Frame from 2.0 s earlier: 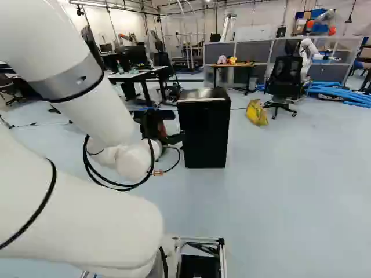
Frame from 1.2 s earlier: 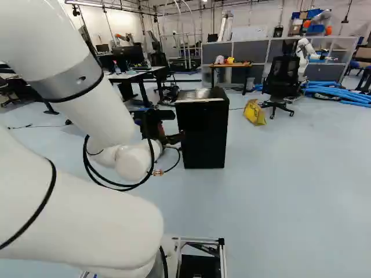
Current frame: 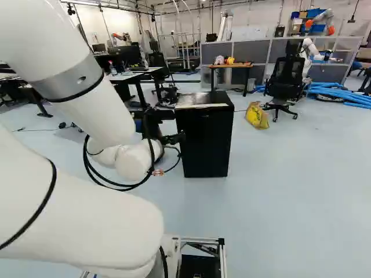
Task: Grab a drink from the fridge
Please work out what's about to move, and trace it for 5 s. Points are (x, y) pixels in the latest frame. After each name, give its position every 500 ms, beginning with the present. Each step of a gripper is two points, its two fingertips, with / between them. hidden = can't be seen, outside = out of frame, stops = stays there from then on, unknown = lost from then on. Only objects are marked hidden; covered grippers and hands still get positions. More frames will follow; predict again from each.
black mini fridge door: (205, 142) (207, 147) (209, 152) (216, 159) (220, 162) stops
robot gripper: (164, 126)/(185, 135) (164, 126)/(185, 135) (164, 126)/(185, 135) (164, 126)/(185, 135) (164, 126)/(185, 135) (165, 125)/(187, 134) (169, 125)/(191, 135) (170, 126)/(193, 135) (172, 127)/(193, 136) (173, 127)/(195, 137) (175, 128)/(197, 137)

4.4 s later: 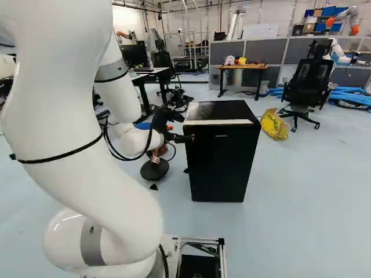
robot gripper: (173, 127)/(194, 137) (175, 128)/(196, 137) (177, 128)/(198, 138) (180, 128)/(199, 138) (183, 127)/(200, 137) stops

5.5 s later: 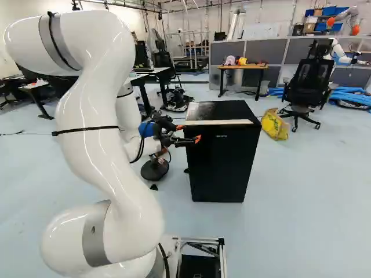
black mini fridge door: (221, 162) (221, 164) (222, 166) (222, 167) (222, 168) (223, 170) (224, 173) (227, 177) (231, 179) (234, 182) (238, 185)
robot gripper: (185, 126)/(201, 137) (188, 127)/(203, 139) (189, 129)/(204, 142) (191, 131)/(205, 144) (192, 133)/(206, 147) (195, 137)/(209, 153) (197, 143)/(211, 161) (202, 151)/(215, 171) (212, 158)/(221, 182) (221, 164)/(227, 193) (234, 167)/(234, 197)

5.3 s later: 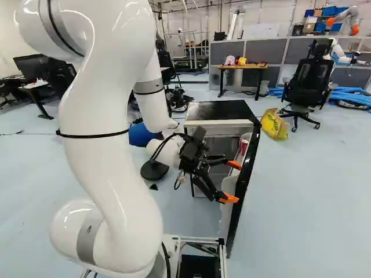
black mini fridge door: (240, 187) (250, 189) (260, 192) (269, 192) (277, 192) (283, 191) (288, 190) stops
red soda can: (245, 147) (247, 148) (249, 149) (252, 150) hidden hidden hidden hidden hidden (259, 151) (259, 151)
robot gripper: (242, 168)/(239, 200) (256, 170)/(248, 201) (270, 171)/(257, 202) (284, 170)/(269, 200) (295, 168)/(281, 196) (301, 164)/(289, 192) (304, 160)/(295, 188) (296, 156)/(294, 183) (285, 153)/(292, 178) (275, 149)/(289, 173) (261, 147)/(279, 169)

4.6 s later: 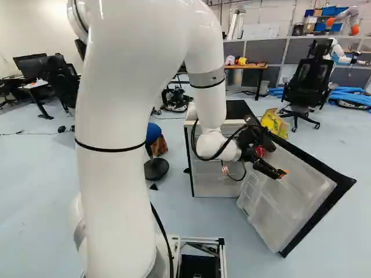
robot gripper: (272, 148)/(289, 172) (258, 146)/(277, 168) (243, 145)/(264, 164) (228, 145)/(250, 161) (219, 145)/(241, 157) (214, 144)/(237, 155) (218, 143)/(241, 155) (224, 143)/(247, 156) (232, 144)/(254, 159) (239, 144)/(260, 160) (244, 144)/(265, 160)

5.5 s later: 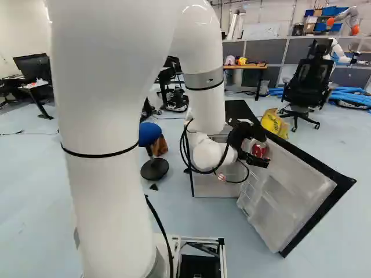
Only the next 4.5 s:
robot gripper: (250, 143)/(270, 160) (253, 142)/(272, 158) (253, 141)/(272, 158) (253, 144)/(272, 161) (253, 145)/(271, 163) (253, 146)/(269, 161) (255, 147)/(267, 159) stops

